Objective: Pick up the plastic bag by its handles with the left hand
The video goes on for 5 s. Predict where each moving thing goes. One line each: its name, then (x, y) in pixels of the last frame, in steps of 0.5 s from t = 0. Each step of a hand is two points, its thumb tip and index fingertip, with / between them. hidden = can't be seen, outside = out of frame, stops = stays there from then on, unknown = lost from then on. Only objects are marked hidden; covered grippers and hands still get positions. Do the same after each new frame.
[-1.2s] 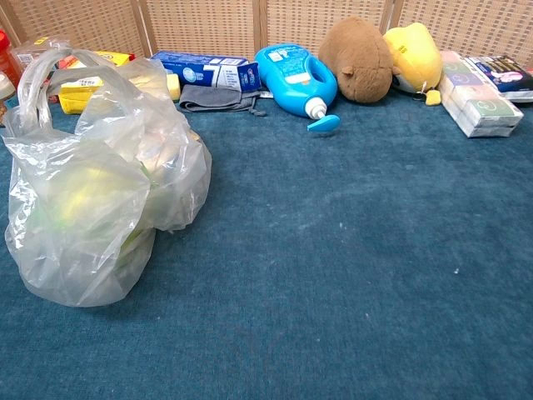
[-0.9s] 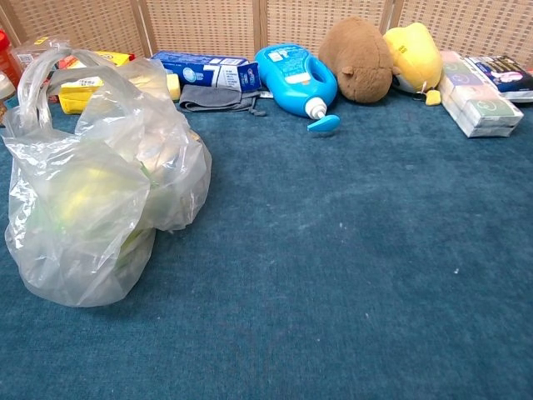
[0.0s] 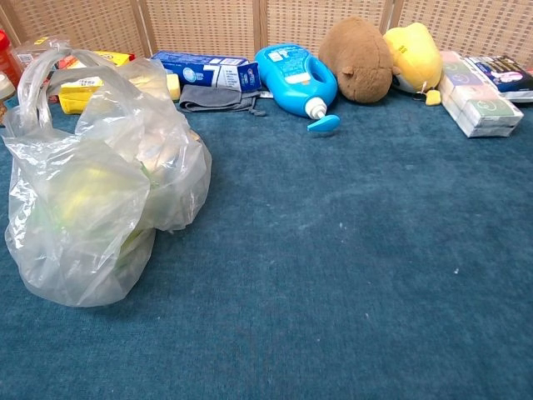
translucent plastic bag with groceries: (103, 182) (103, 182) (103, 182) (103, 182) (103, 182) (104, 181) (104, 179) (105, 174) (102, 166) (96, 157) (96, 160)
left robot hand: outside outside (0, 17)/(17, 57) (0, 29)/(46, 76) (0, 39)/(72, 94) (15, 35)/(95, 95) (41, 18)/(125, 77) (44, 0)/(146, 48) (31, 0)/(129, 31) (16, 0)/(109, 14) (15, 0)/(109, 27)

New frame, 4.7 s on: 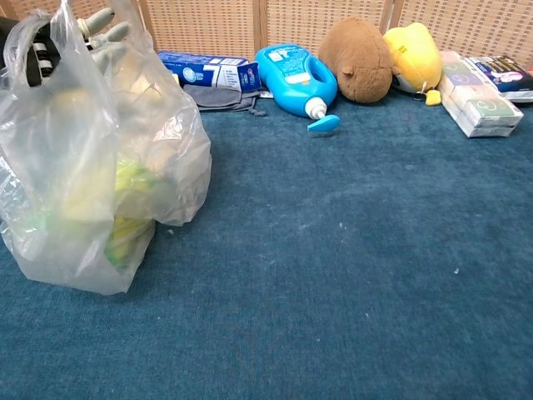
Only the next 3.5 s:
translucent plastic bag with groceries: (96, 155) (97, 164) (98, 168) (98, 166) (105, 164) (116, 163) (119, 154) (112, 128)
left robot hand: (21, 0)/(114, 12) (9, 0)/(105, 40) (54, 22)/(113, 37) (56, 21)/(108, 30) (80, 6)/(124, 9) (128, 0)/(166, 0) (139, 0)/(176, 0) outside

